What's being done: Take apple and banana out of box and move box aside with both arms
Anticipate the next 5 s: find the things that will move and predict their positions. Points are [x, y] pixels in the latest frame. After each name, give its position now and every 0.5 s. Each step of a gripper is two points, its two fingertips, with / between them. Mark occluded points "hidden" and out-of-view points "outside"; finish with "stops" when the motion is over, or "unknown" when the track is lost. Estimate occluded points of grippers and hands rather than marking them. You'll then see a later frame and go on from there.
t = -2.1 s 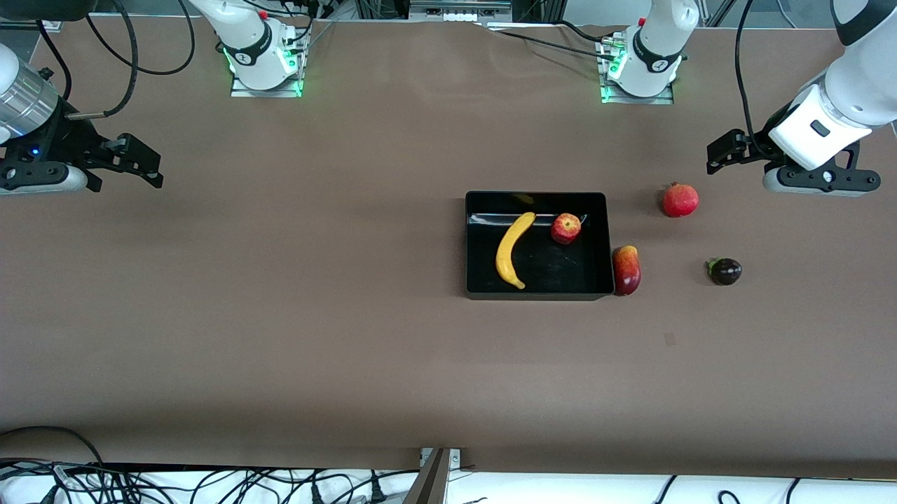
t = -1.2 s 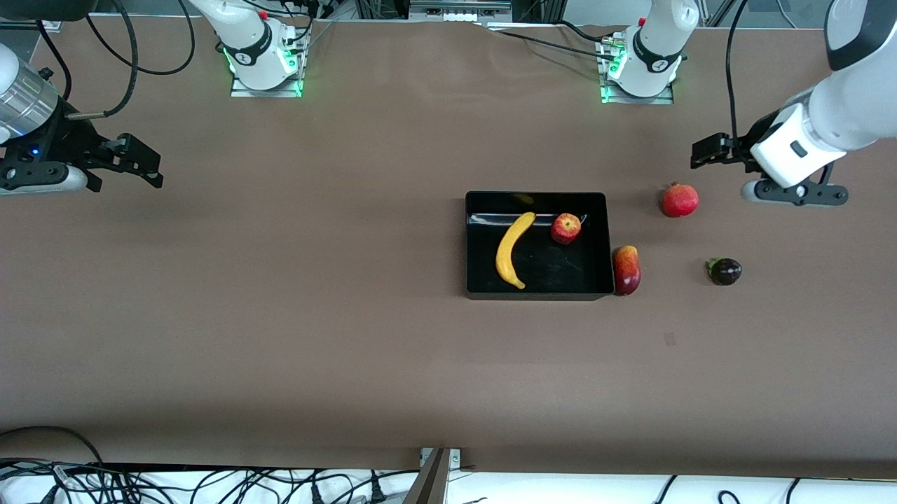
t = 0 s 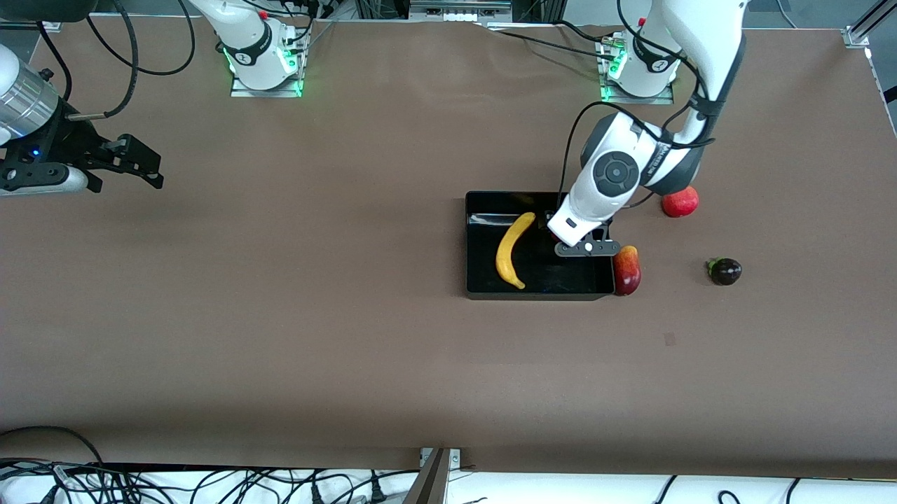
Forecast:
small red-yellow apple: hidden hidden [566, 227] hidden hidden [651, 228] [648, 223] hidden [648, 223] stops
robot's left gripper: [550, 228]/[586, 227] [551, 228]/[587, 226] [548, 231]/[575, 230] [555, 228]/[583, 227] [620, 223]/[651, 225] [639, 227]/[666, 232] [631, 223]/[666, 229] [624, 219]/[664, 228] [527, 220]/[565, 224] [497, 233]/[532, 236] [501, 237]/[525, 239]
robot's right gripper: [103, 188]/[158, 184] [103, 188]/[158, 184] [103, 188]/[158, 184] [103, 188]/[158, 184] [103, 188]/[159, 184] [103, 188]/[158, 184] [103, 187]/[159, 183] [122, 186]/[178, 179] stops

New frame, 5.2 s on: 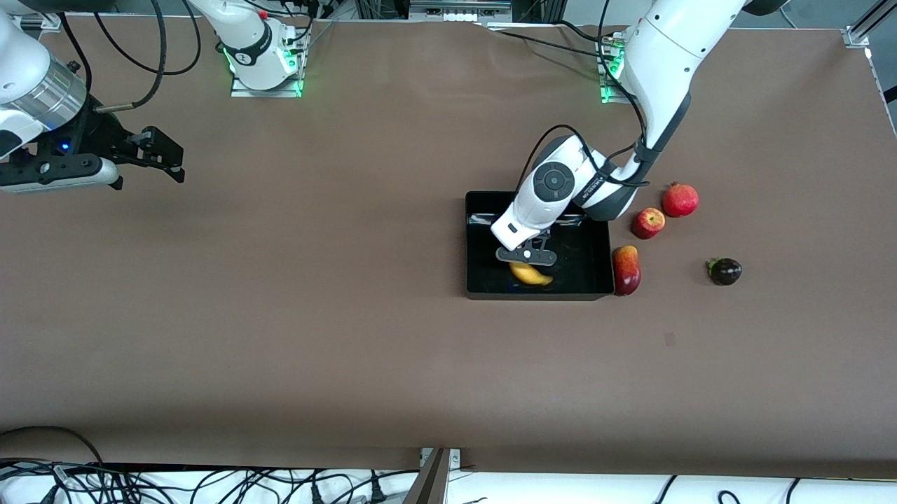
yellow banana: [524, 256] [566, 264] [637, 276] [672, 283] [680, 286] [687, 290] stops
black rectangular box: [538, 246] [539, 248] [540, 249] [540, 249] [540, 249] [540, 249] [540, 249] [540, 249] [540, 249] [529, 261] [438, 267]
robot's left gripper: [505, 240]/[520, 242] [529, 251]/[543, 251] [614, 256]/[630, 259] [674, 268]/[688, 275] [678, 271]/[693, 279] [670, 268]/[706, 286] [685, 233]/[729, 248] [723, 203]/[777, 211] [733, 204]/[791, 207] [731, 181]/[787, 182] [730, 181]/[786, 182]
robot's right gripper: [123, 185]/[179, 178] [123, 185]/[179, 178] [123, 185]/[179, 178] [157, 205]/[210, 196] [236, 210]/[284, 196] [346, 203]/[391, 195] [419, 214]/[461, 210] [448, 223]/[485, 222] [466, 233]/[476, 232] [456, 247]/[457, 247] [354, 259]/[356, 259]

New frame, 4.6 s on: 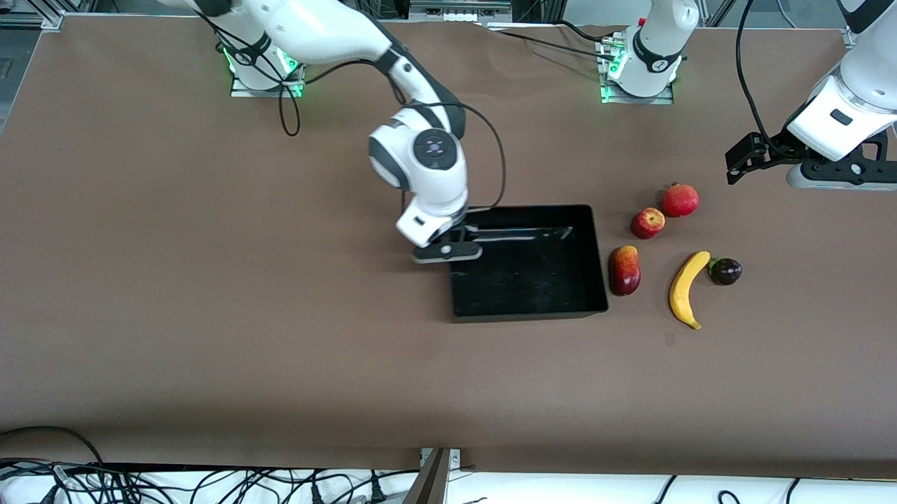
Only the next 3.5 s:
black rectangular box: [527, 263] [423, 267] [320, 271] [269, 269] stops
robot's right gripper: [447, 250]/[448, 250] [336, 261]/[337, 261] [226, 272]/[227, 271] [203, 261]/[204, 261] [198, 265]/[209, 263] [149, 269]/[188, 261] [103, 241]/[152, 227] [84, 192]/[136, 179]

